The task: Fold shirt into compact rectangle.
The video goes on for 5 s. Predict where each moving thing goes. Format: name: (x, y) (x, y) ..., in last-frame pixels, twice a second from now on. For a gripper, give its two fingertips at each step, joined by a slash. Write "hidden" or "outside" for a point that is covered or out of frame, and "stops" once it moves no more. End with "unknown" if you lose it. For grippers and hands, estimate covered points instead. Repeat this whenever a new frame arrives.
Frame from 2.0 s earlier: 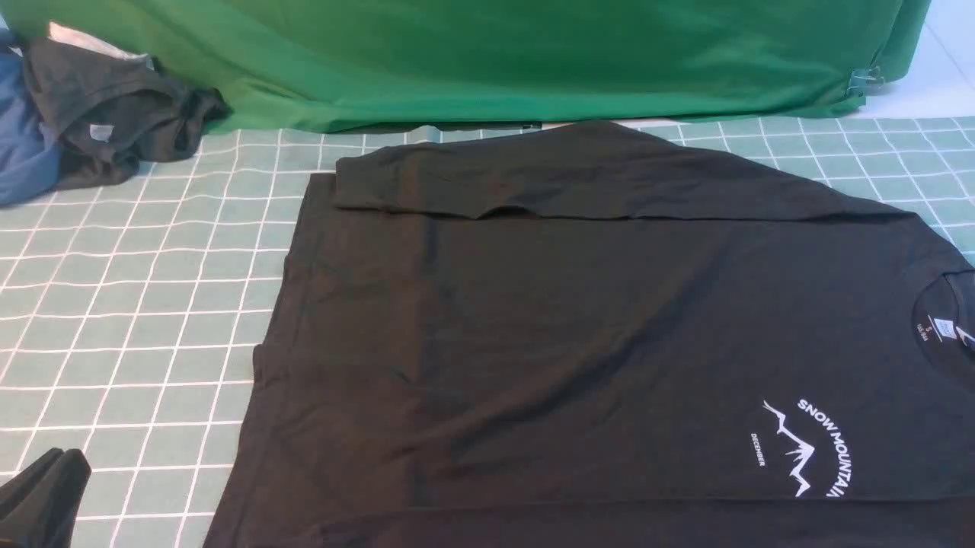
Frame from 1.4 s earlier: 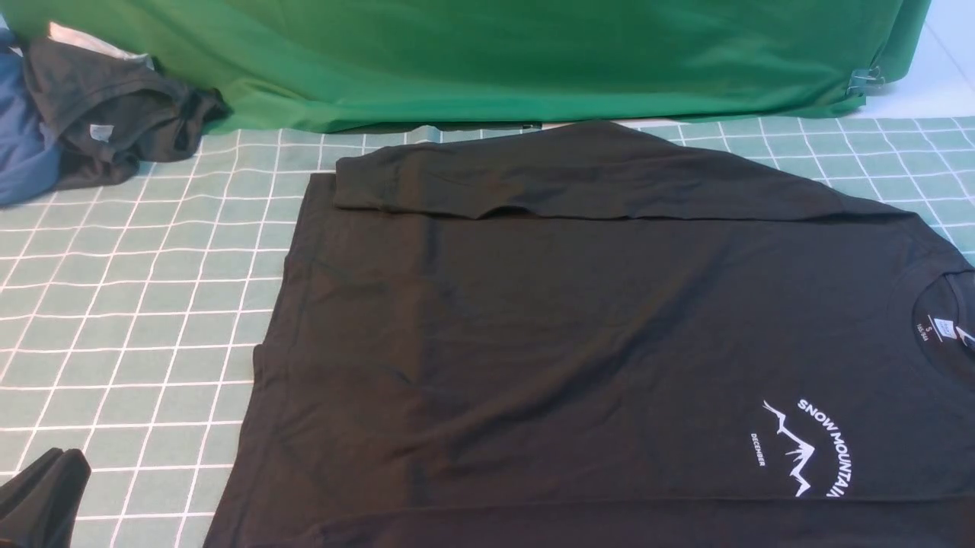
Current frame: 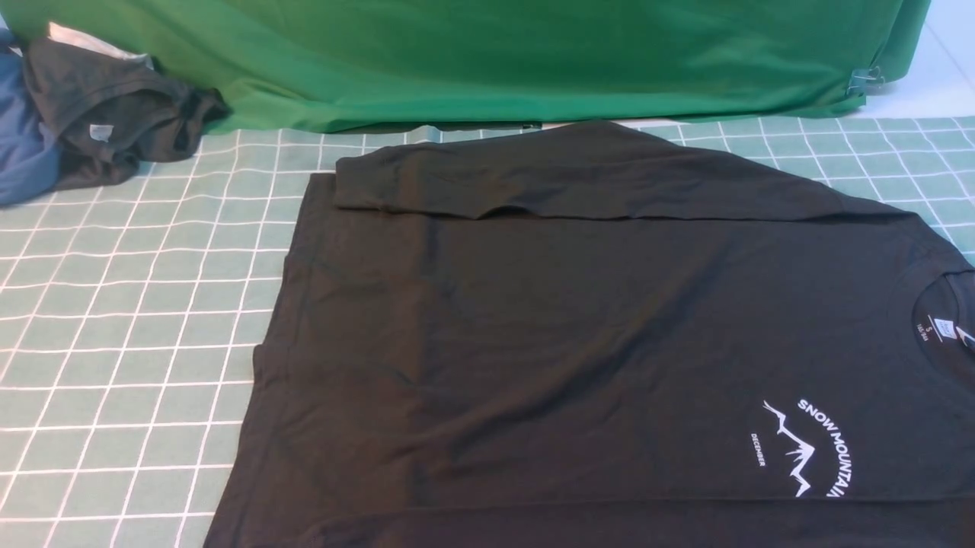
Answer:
robot's left gripper: outside (144, 487)/(146, 487) (240, 532)/(240, 532) (235, 539)/outside outside (268, 488)/(268, 488) (293, 266)/(294, 266) (335, 211)/(335, 211) (344, 214)/(344, 214) (370, 193)/(371, 193) (367, 185)/(386, 201)
robot's right gripper: outside outside outside (959, 445)/(962, 445) (955, 441)/(958, 440) (955, 437)/(958, 436) (954, 423)/(960, 422) stops

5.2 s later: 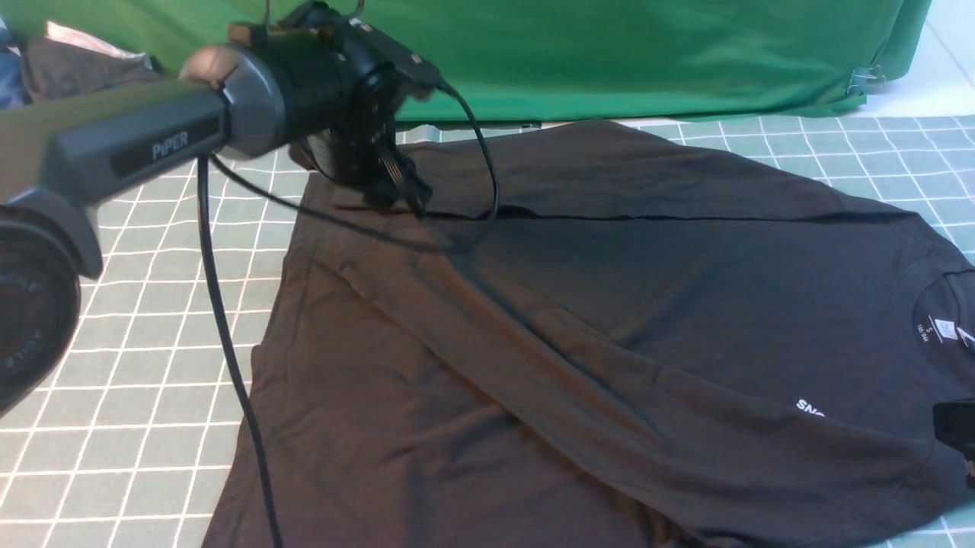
robot's left gripper: (338, 168)/(376, 192) (341, 157)/(343, 157) (322, 181)/(360, 181) (342, 196)/(372, 194) (346, 167)/(348, 167) (341, 168)/(343, 168) (329, 291)/(332, 291) (315, 407)/(318, 407) (295, 464)/(313, 464) (261, 365)/(328, 372) (303, 347)/(348, 350)
robot's right gripper: (948, 422)/(960, 419) (947, 425)/(960, 422) (946, 426)/(961, 423) (945, 427)/(962, 423) (944, 428)/(963, 424) (959, 404)/outside outside outside (972, 401)/outside (940, 276)/(969, 275) (801, 169)/(856, 161)

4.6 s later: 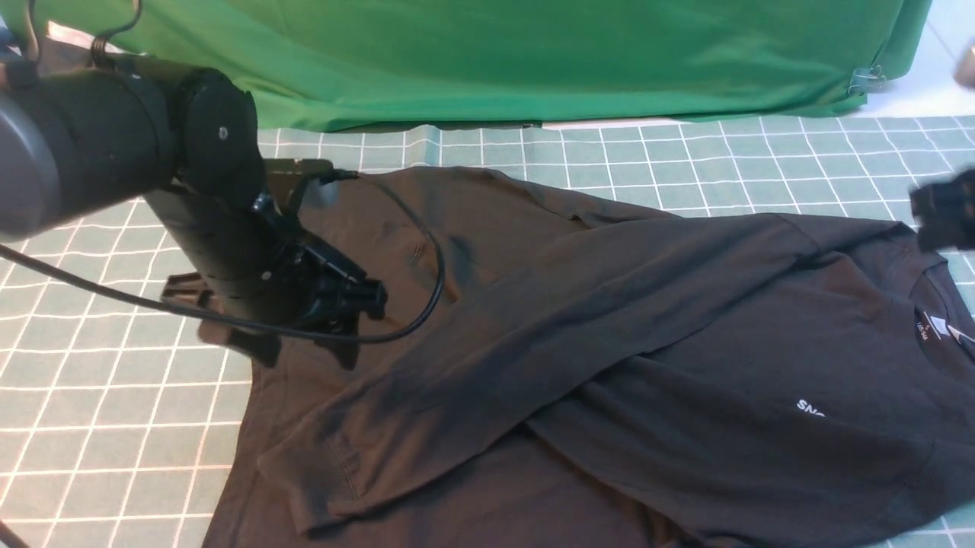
robot's left gripper: (283, 355)/(346, 359) (304, 347)/(347, 350) (304, 347)/(347, 350) (306, 344)/(348, 347) (304, 347)/(346, 350) (269, 434)/(285, 437) outside outside outside outside outside
robot's right gripper: (924, 236)/(956, 235) (775, 181)/(829, 170) (747, 249)/(783, 235) (770, 185)/(773, 184) (776, 173)/(810, 166) (885, 71)/(891, 70) (904, 221)/(906, 221) (961, 286)/(964, 285) (939, 453)/(950, 447) outside outside/(809, 544)

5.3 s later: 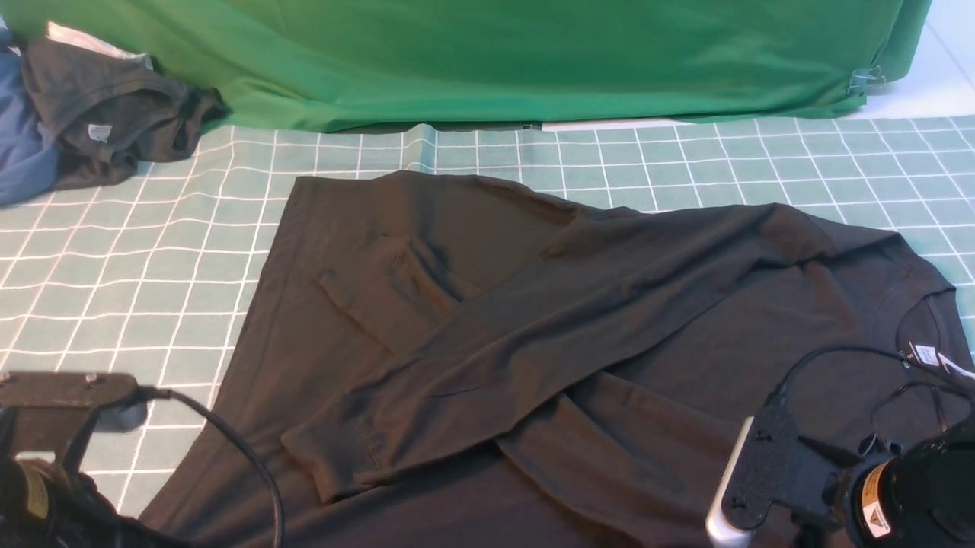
black long-sleeve shirt: (573, 378) (576, 345) (582, 313) (586, 305) (588, 300) (590, 294) (593, 288) (595, 282) (598, 277) (595, 275) (589, 276)
robot's left gripper: outside (133, 441)/(135, 441) (207, 240)/(209, 240) (263, 130)/(264, 130) (267, 146)/(278, 145) (278, 108)/(306, 105) (490, 226)/(491, 226) (461, 138)/(462, 138) (283, 148)/(284, 148) (254, 291)/(276, 290) (248, 337)/(284, 336)
robot's right gripper: outside (828, 515)/(829, 511) (826, 299)/(827, 296) (743, 206)/(745, 204) (705, 182)/(722, 161) (687, 98)/(691, 95) (678, 107)/(680, 106) (676, 122)/(679, 120) (748, 71)/(751, 70) (791, 153)/(794, 152) (791, 150)/(795, 148)

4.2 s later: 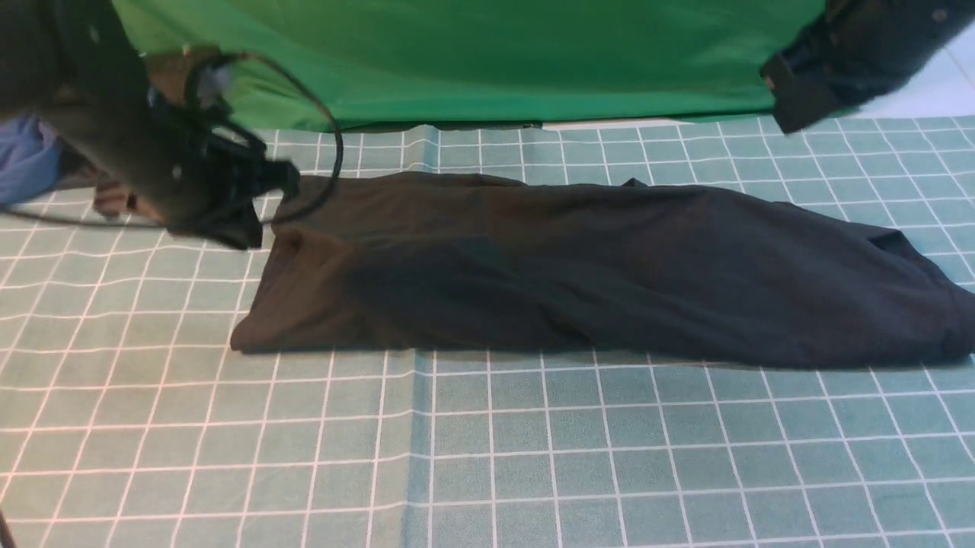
black long-sleeve shirt: (599, 274) (592, 275) (585, 277) (579, 278) (572, 280) (566, 281) (559, 283) (552, 284) (546, 285) (539, 287) (532, 288)
robot's left gripper: (252, 232)/(254, 232) (241, 323)/(294, 321) (256, 335)/(258, 335) (99, 374)/(101, 374) (78, 350)/(80, 350) stops
robot's right gripper: (783, 118)/(786, 116) (791, 153)/(795, 151) (792, 152)/(797, 150) (900, 185)/(906, 182) (774, 248)/(814, 227) (729, 296)/(761, 278) (779, 241)/(780, 240) (759, 275)/(788, 263) (753, 284)/(756, 282) (784, 233)/(787, 232) (806, 201)/(839, 190)

